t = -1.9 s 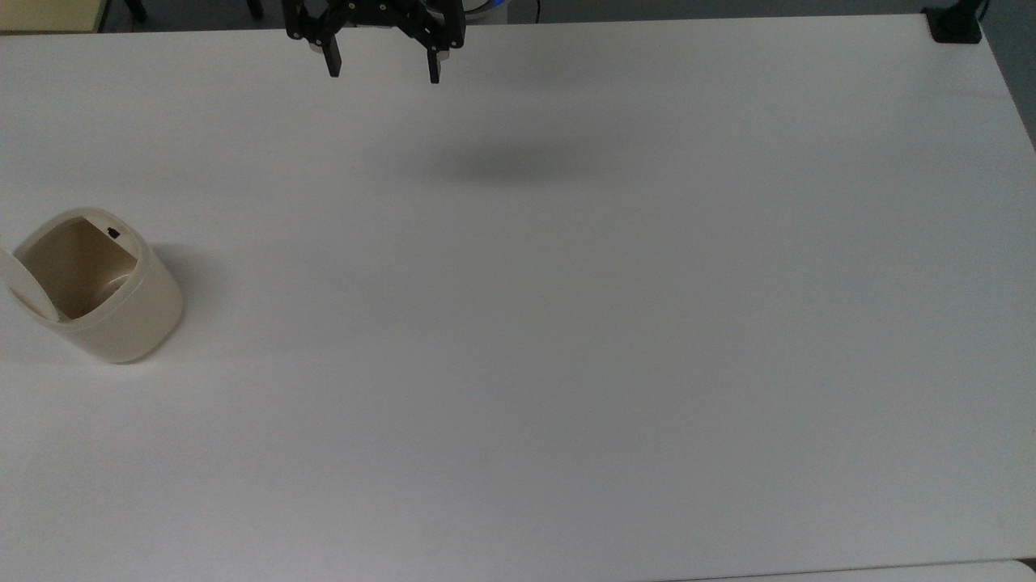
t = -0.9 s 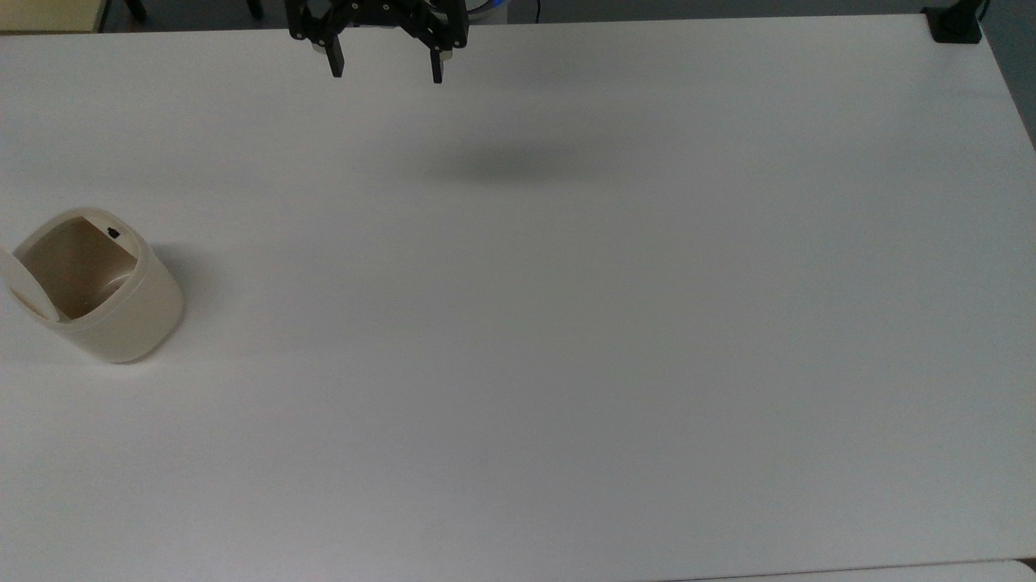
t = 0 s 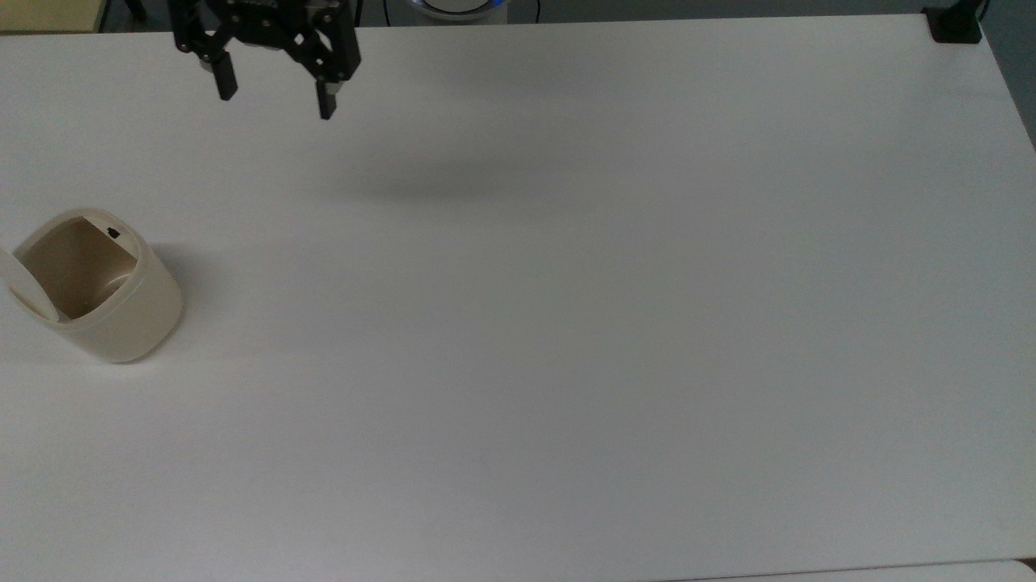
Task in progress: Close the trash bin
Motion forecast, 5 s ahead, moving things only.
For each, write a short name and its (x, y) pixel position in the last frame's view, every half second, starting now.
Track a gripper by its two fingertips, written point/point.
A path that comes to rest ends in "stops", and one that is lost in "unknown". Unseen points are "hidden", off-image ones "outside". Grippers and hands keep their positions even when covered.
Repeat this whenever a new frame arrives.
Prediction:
small cream trash bin with hinged lid: (96, 286) (96, 286) (96, 286) (96, 286) (96, 286) (95, 286) (92, 288) (92, 289) (94, 291) (101, 302) (102, 308)
gripper: (233, 97)/(324, 115) (129, 152)/(172, 193) (8, 229)/(2, 239) outside outside outside (32, 259)/(32, 260) (66, 265)/(66, 265) (106, 271)/(106, 271) (117, 270)/(117, 270) (117, 267)/(117, 268)

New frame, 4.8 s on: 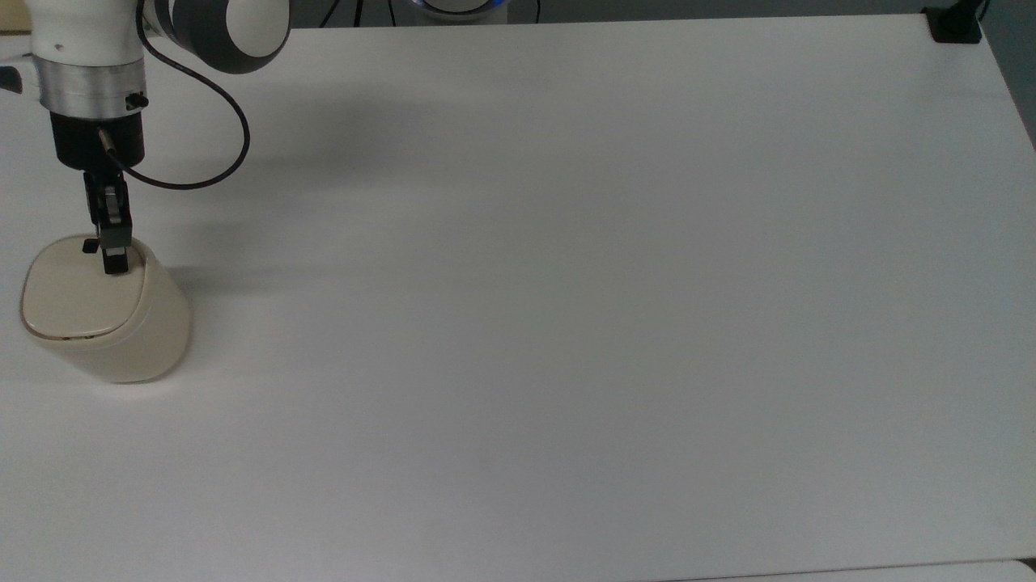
small cream trash bin with hinged lid: (105, 309) (97, 306) (88, 303) (81, 301) (79, 301) stops
gripper: (117, 268)/(118, 269) (105, 262)/(105, 262) (88, 254)/(88, 254) (82, 253)/(82, 253) (71, 250)/(71, 251) (54, 245)/(53, 245) (49, 243)/(49, 243) (43, 250)/(42, 251) (41, 242)/(41, 243) (116, 175)/(116, 176) (299, 74)/(315, 88)

